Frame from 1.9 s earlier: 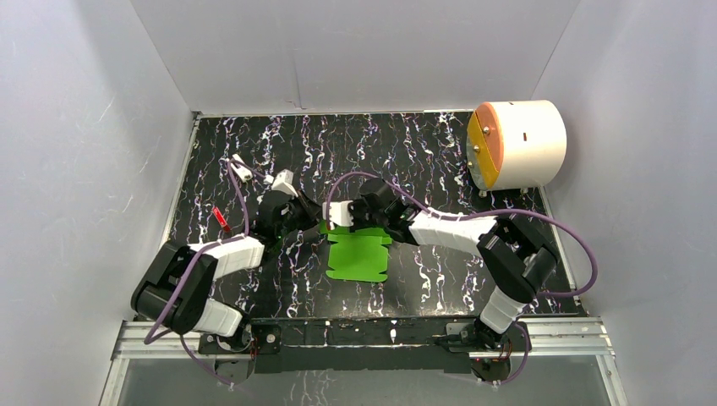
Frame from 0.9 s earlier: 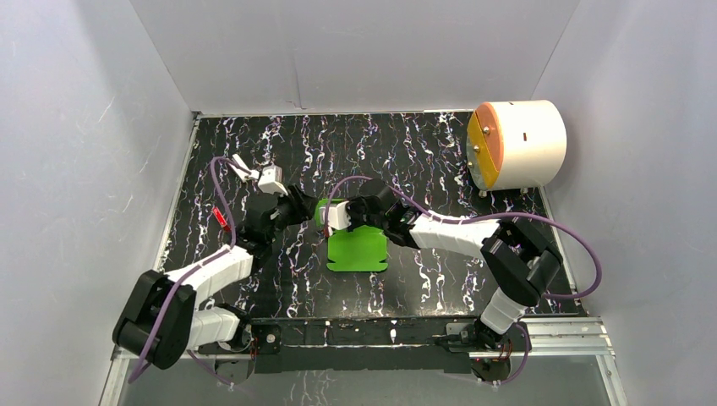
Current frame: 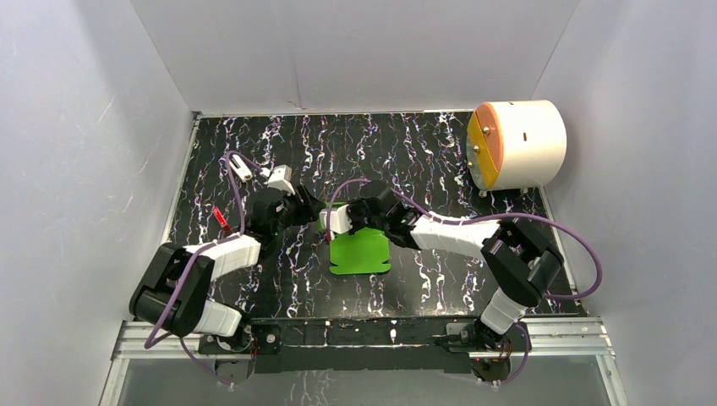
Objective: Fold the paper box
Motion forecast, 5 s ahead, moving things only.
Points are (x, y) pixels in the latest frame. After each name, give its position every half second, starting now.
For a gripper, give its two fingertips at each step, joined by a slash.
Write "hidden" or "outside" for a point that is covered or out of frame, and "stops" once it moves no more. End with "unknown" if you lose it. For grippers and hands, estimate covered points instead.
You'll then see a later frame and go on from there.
robot's left gripper: (311, 205)/(324, 203) (320, 207)/(328, 207) (324, 214)/(330, 214) (330, 216)/(335, 217) (333, 220)/(337, 220) (332, 213)/(336, 214) (330, 216)/(333, 217) stops
robot's right gripper: (347, 203)/(347, 203) (346, 203)/(346, 203) (347, 207)/(347, 207) (346, 206)/(346, 206) (350, 211)/(350, 211) (350, 205)/(350, 205) (347, 208)/(347, 208) (348, 211)/(348, 210) (353, 213)/(352, 212) (362, 212)/(363, 208) (375, 201)/(376, 190)

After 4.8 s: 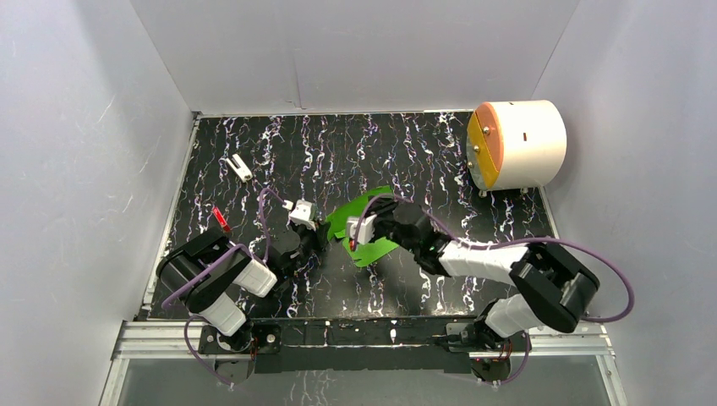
robot's left gripper: (328, 220)/(330, 221) (329, 220)/(330, 221) (328, 220)/(330, 220) (328, 220)/(330, 220) (328, 219)/(329, 219) (332, 214)/(333, 215) (334, 212)/(336, 213) (336, 215)/(340, 216) (336, 220)/(343, 221) (327, 222)/(337, 225) (297, 207)/(309, 207)
robot's right gripper: (368, 206)/(369, 197) (371, 193)/(370, 181) (369, 203)/(367, 192) (367, 198)/(366, 193) (368, 201)/(368, 201) (373, 202)/(373, 202) (372, 200)/(372, 200) (373, 204)/(373, 204) (370, 205)/(370, 205) stops

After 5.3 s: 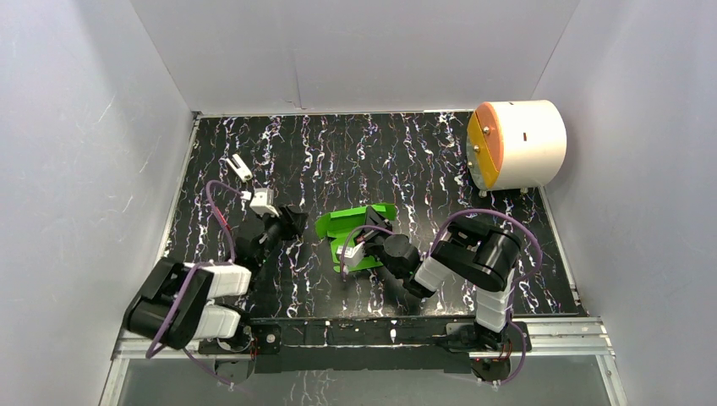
green paper box: (362, 236) (362, 236) (364, 236) (364, 236) (362, 237) (361, 237) (356, 237) (350, 235) (343, 233) (337, 232) (333, 232)
robot's left gripper: (295, 212)/(306, 212) (311, 220)/(321, 221) (322, 225)/(330, 228) (329, 226)/(337, 230) (331, 223)/(336, 225) (331, 221)/(336, 223) (330, 216)/(334, 217) (327, 209)/(330, 210) (320, 206)/(324, 206) (312, 207)/(315, 206) (308, 209)/(311, 209)
robot's right gripper: (367, 207)/(367, 207) (366, 207)/(366, 207) (366, 207)/(366, 207) (367, 208)/(367, 208) (365, 209)/(365, 209) (365, 209)/(365, 209) (364, 212)/(364, 212) (358, 214)/(358, 214) (353, 215)/(353, 215) (346, 214)/(346, 214) (341, 214)/(341, 214)

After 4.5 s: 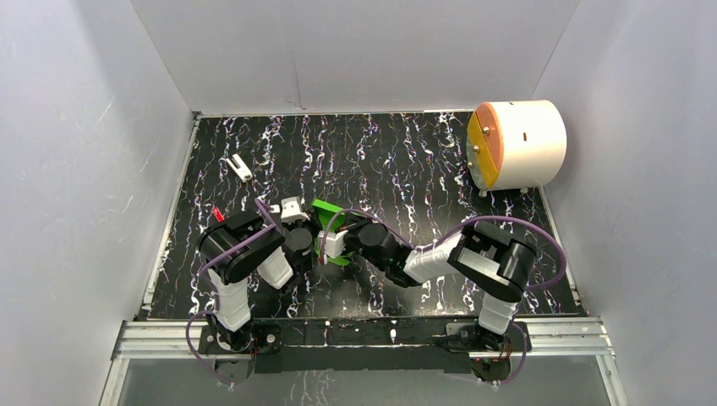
green paper box: (336, 232) (333, 232) (329, 232) (324, 232) (322, 232) (320, 227) (318, 222) (318, 224) (316, 228) (318, 234) (319, 237)
robot's left gripper: (311, 207)/(314, 207) (308, 210)/(311, 209) (306, 215)/(309, 215) (304, 212)/(310, 212) (304, 208)/(309, 208) (309, 200)/(312, 200) (311, 194)/(314, 194) (306, 197)/(310, 197) (301, 200)/(305, 200) (299, 212)/(302, 211) (298, 216)/(301, 216)
robot's right gripper: (345, 214)/(345, 214) (341, 214)/(341, 214) (338, 214)/(338, 214) (336, 214)/(336, 214) (335, 214)/(335, 214) (335, 211)/(335, 211) (331, 213)/(331, 213) (328, 215)/(328, 215) (326, 218)/(326, 218) (327, 224)/(330, 215) (329, 227)/(341, 206)

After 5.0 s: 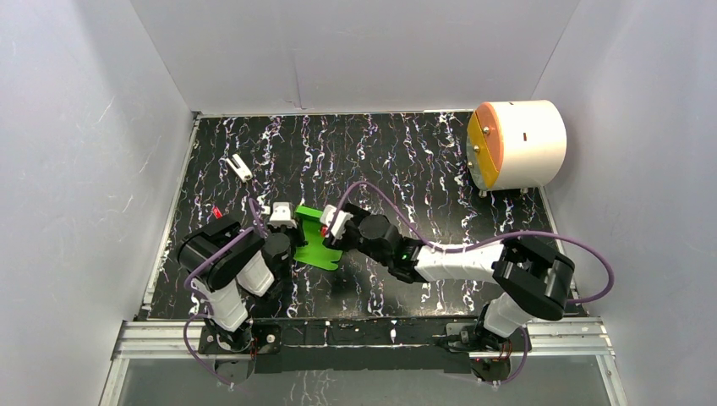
robot's left gripper: (298, 216)/(301, 216) (295, 211)/(303, 211) (281, 217)/(300, 212) (307, 226)/(324, 217) (325, 228)/(336, 216) (339, 227)/(346, 218) (347, 222)/(350, 217) (346, 217)/(348, 216) (343, 220)/(344, 219) (337, 219)/(339, 219) (326, 224)/(332, 225)
robot's right gripper: (329, 227)/(340, 207) (332, 224)/(348, 204) (347, 217)/(366, 203) (362, 218)/(380, 209) (355, 228)/(368, 219) (355, 226)/(359, 223) (356, 225)/(356, 225) (355, 226)/(355, 226) stops

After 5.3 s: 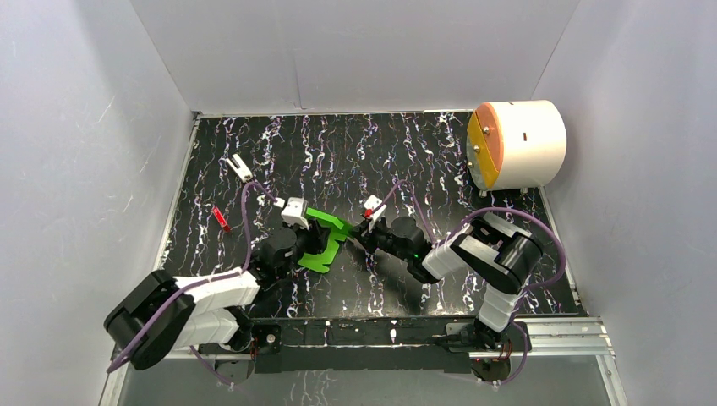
robot's left gripper: (319, 225)/(330, 227) (315, 239)/(335, 244) (324, 234)/(347, 242) (326, 231)/(347, 239) (328, 228)/(340, 231) (323, 227)/(334, 229) (320, 226)/(335, 227) (322, 229)/(341, 228) (325, 238)/(345, 244) (328, 231)/(347, 238) (328, 227)/(338, 229)

